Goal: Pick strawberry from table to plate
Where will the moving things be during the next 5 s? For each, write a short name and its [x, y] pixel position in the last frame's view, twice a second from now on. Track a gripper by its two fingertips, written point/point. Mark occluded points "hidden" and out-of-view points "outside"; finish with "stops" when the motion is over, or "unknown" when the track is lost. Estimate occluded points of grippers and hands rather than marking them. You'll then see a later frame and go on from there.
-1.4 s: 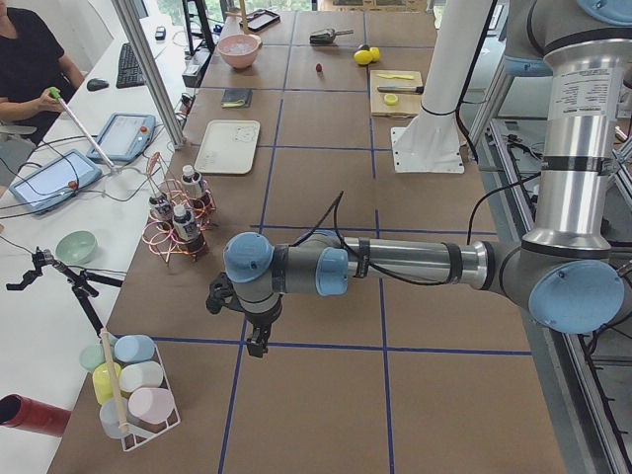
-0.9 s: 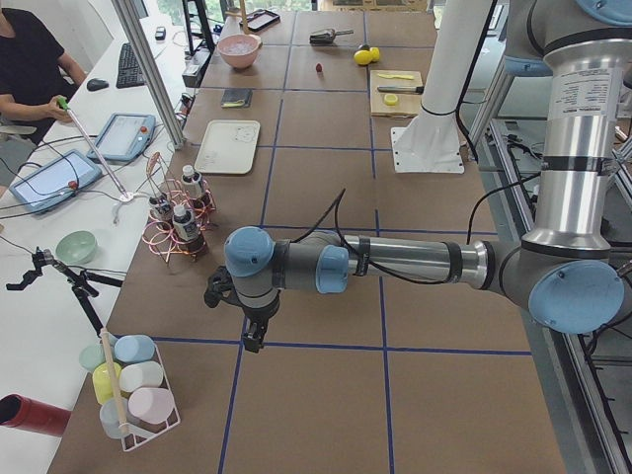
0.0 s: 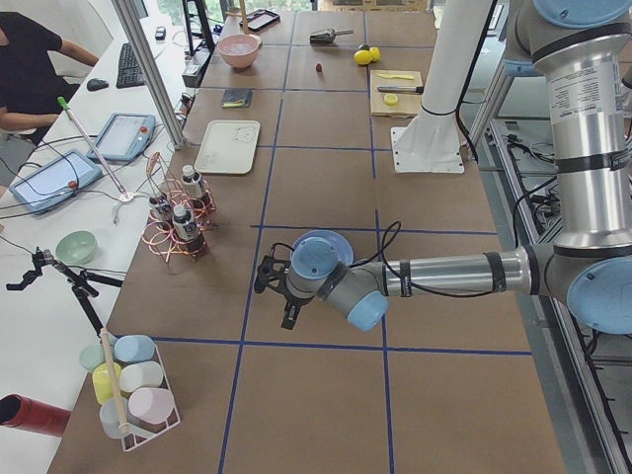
blue plate: [322, 257] [322, 257] [322, 257] [322, 257] [322, 257] [322, 257] [323, 254] [325, 250] [315, 228] [293, 197] [296, 166]
left gripper: [286, 329]/[290, 323] [298, 316]/[301, 310] [309, 304]/[312, 298] [314, 299]/[317, 294] [317, 298]/[319, 292] [320, 296]/[322, 291] [322, 292]/[324, 287] [325, 287]/[327, 282] [314, 263]/[316, 259] [294, 229]/[296, 225] [304, 190]/[306, 186]

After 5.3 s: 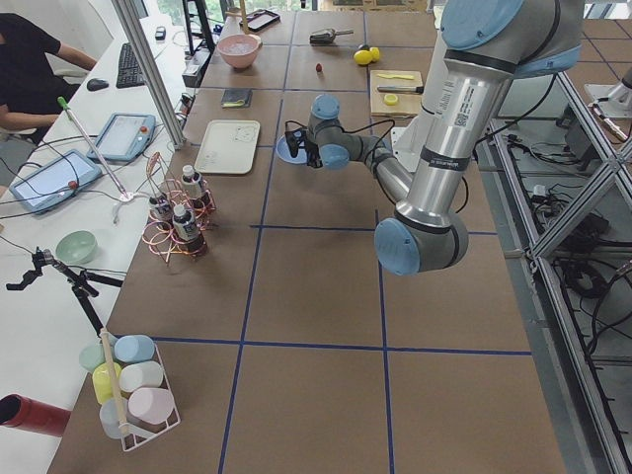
blue plate: [300, 148] [311, 147] [322, 146] stops
left gripper: [312, 167]/[315, 164] [321, 164]/[324, 162] [331, 162]/[334, 160] [324, 159]/[330, 156] [318, 156]/[325, 153] [310, 155]/[317, 152] [305, 155]/[312, 152] stops
right gripper: outside outside outside outside [308, 44]/[308, 41] [314, 56]/[315, 53] [319, 65]/[320, 62] stops

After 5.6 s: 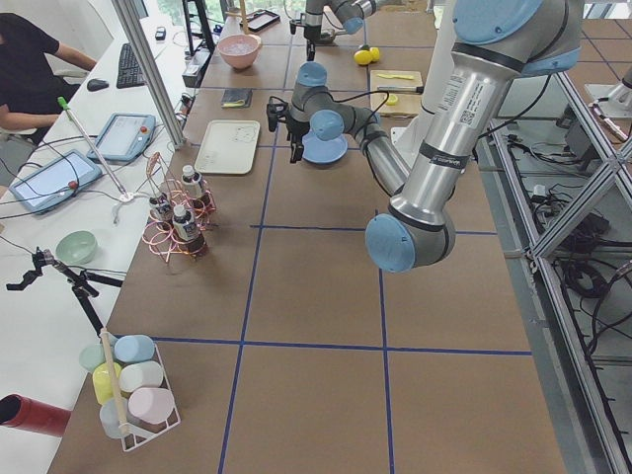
red strawberry: hidden hidden [314, 118] [315, 128] [317, 143] stops
left gripper: [292, 163]/[299, 160] [272, 193]/[278, 189] [253, 223]/[258, 219] [242, 238]/[247, 234] [236, 248]/[241, 243] [233, 253]/[238, 248] [233, 262]/[238, 257] [235, 286]/[240, 281] [238, 307]/[243, 302] [246, 324]/[250, 318] [253, 335]/[257, 329]
right gripper: [310, 65]/[311, 62] [312, 89]/[312, 86] [314, 113]/[314, 110] [315, 130]/[315, 127] [317, 144]/[317, 141] [319, 149]/[319, 145] [315, 135]/[315, 130] [302, 85]/[302, 81] [293, 49]/[293, 46] outside outside

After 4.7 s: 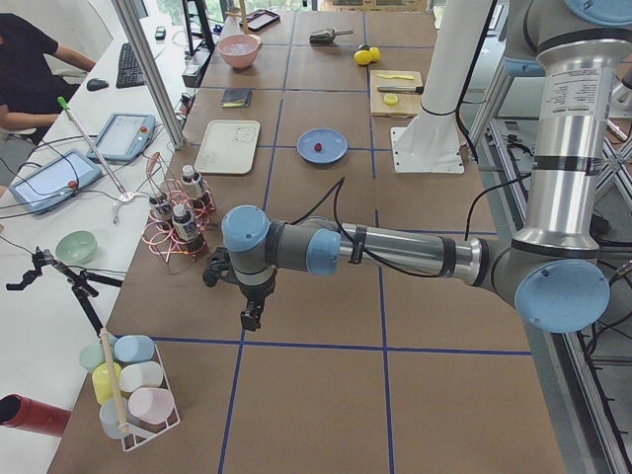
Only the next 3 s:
left gripper: [249, 331]/[253, 325] [257, 338]/[260, 332] [263, 344]/[266, 339] [264, 350]/[267, 344] [266, 355]/[269, 350] stops

